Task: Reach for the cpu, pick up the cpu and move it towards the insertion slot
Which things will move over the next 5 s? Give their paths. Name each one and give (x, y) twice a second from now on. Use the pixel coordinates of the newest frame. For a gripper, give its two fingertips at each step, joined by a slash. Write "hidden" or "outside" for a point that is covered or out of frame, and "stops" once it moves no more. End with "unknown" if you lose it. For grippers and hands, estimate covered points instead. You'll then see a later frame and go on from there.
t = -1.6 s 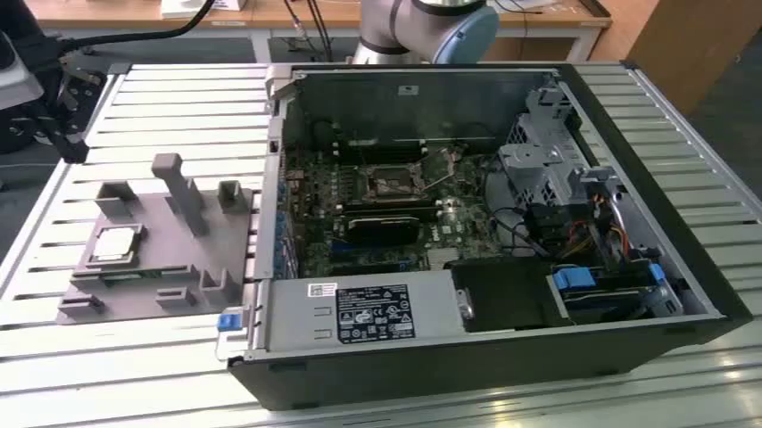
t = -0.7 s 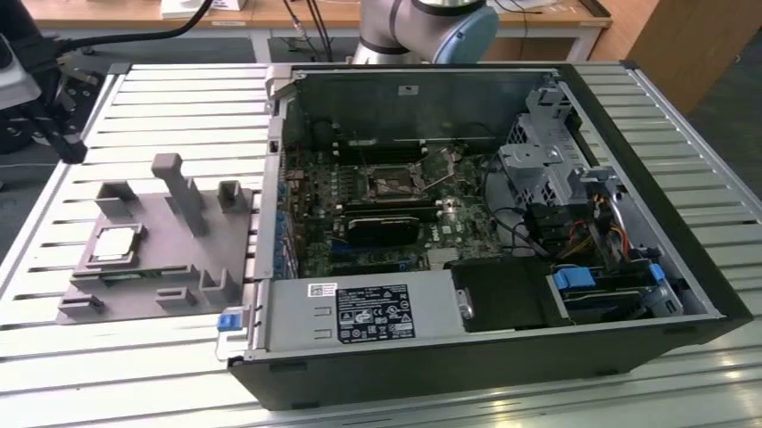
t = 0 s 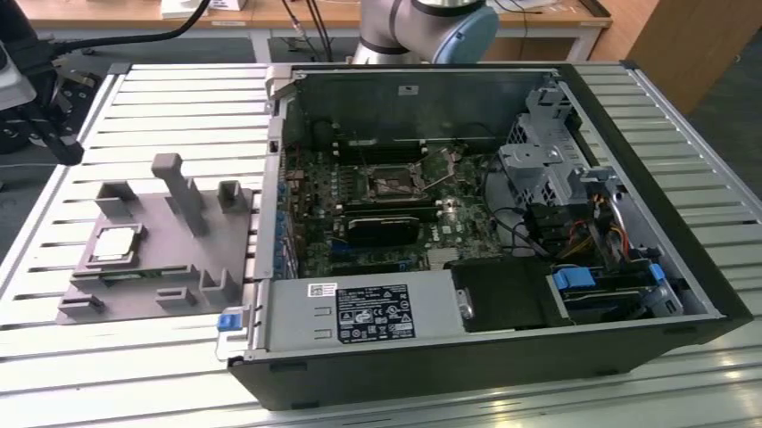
black two-finger gripper: (13, 160)/(75, 160) (13, 163)/(75, 163) (13, 165)/(74, 165) (11, 167)/(73, 167) (10, 170)/(72, 170) (8, 172)/(70, 172) (7, 174)/(69, 174) (7, 176)/(68, 176) stops

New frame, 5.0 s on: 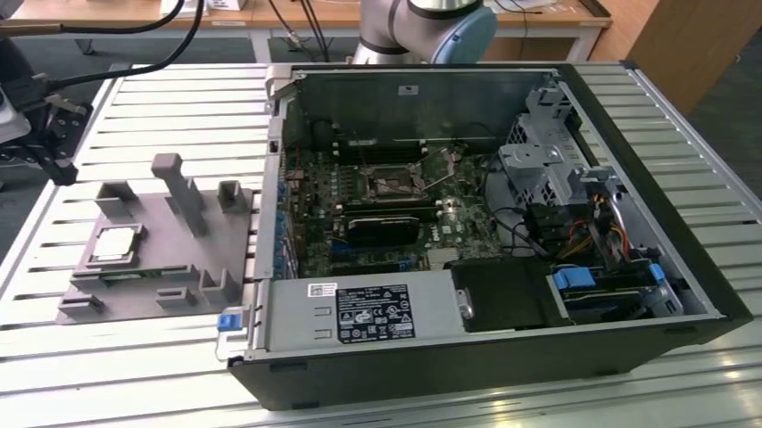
black two-finger gripper: (8, 182)/(69, 182) (9, 185)/(69, 185) (10, 188)/(70, 188) (11, 191)/(70, 190) (12, 194)/(70, 193) (21, 198)/(78, 197) (33, 203)/(87, 202) (45, 207)/(97, 206) (57, 212)/(106, 210) (57, 216)/(110, 213) (59, 218)/(113, 216)

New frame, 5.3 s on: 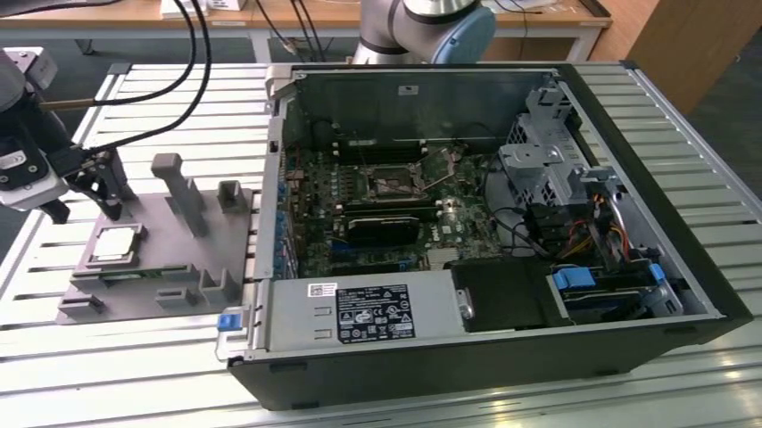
black two-finger gripper: (61, 220)/(116, 218) (62, 224)/(119, 221) (65, 227)/(123, 224) (68, 230)/(126, 228) (72, 235)/(129, 231) (74, 238)/(132, 235) (77, 241)/(134, 238) (79, 244)/(136, 241) (83, 247)/(138, 243) stops

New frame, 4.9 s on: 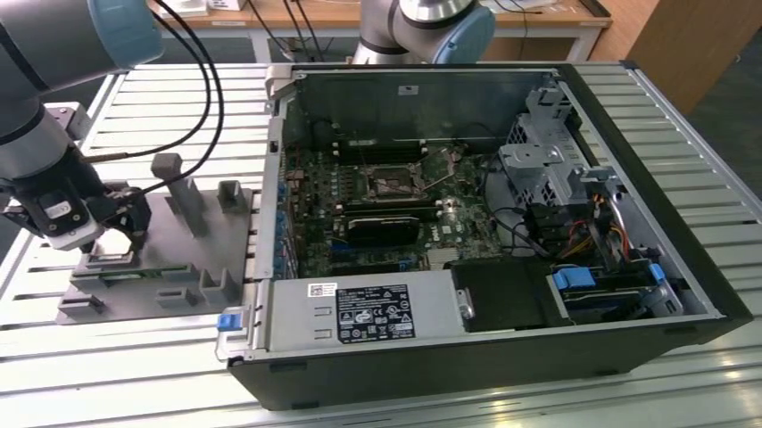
silver square CPU: (114, 243) (113, 241) (113, 240) (112, 238) (111, 237) (108, 234) (105, 231) (103, 230) stops
black two-finger gripper: (88, 250)/(138, 247) (88, 248)/(136, 246) (89, 247)/(134, 244) (89, 245)/(132, 243) (89, 244)/(130, 242) (87, 242)/(128, 239) (85, 239)/(127, 237) (83, 238)/(125, 236) stops

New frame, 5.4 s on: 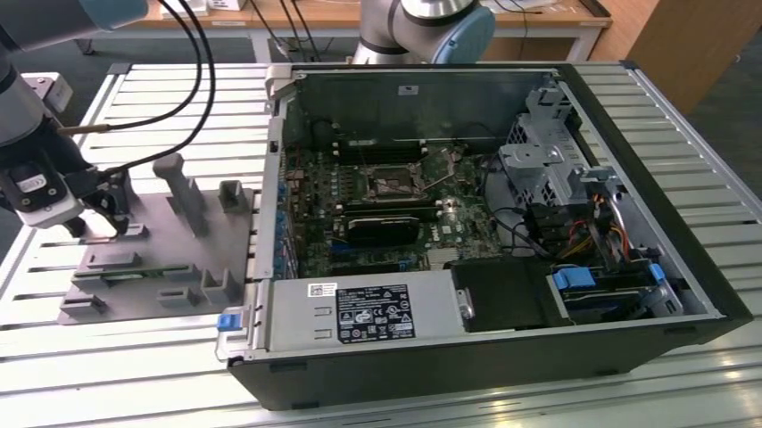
silver square CPU: (99, 226) (98, 225) (97, 224) (96, 222) (95, 221) (94, 219) (92, 218) (91, 217) (88, 213) (85, 209) (82, 204)
black two-finger gripper: (79, 234)/(121, 232) (78, 233)/(121, 231) (77, 232)/(120, 230) (75, 231)/(119, 229) (74, 229)/(118, 228) (73, 228)/(117, 227) (72, 226)/(116, 225) (70, 225)/(115, 224) (67, 221)/(112, 220) (63, 217)/(109, 215) (59, 213)/(106, 211)

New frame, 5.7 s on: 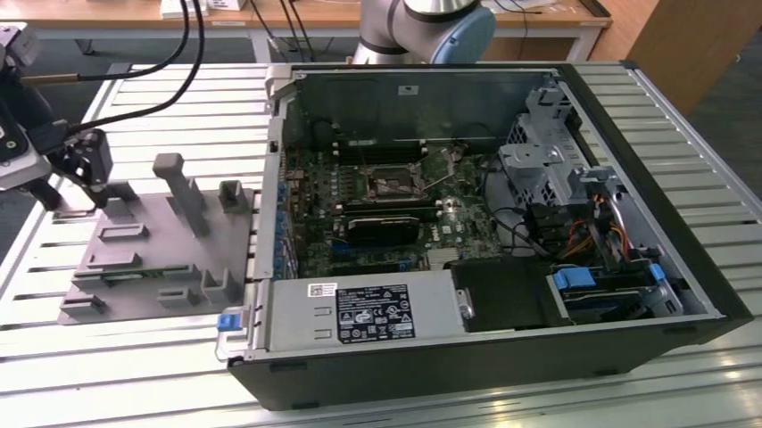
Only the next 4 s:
silver square CPU: (77, 199) (75, 197) (73, 193) (71, 190) (68, 187) (66, 183) (63, 180) (60, 175) (56, 171)
black two-finger gripper: (54, 207)/(101, 204) (52, 205)/(99, 202) (49, 202)/(97, 199) (46, 199)/(96, 196) (43, 196)/(93, 193) (41, 192)/(91, 189) (38, 188)/(88, 185) (35, 184)/(84, 181) (31, 179)/(81, 177)

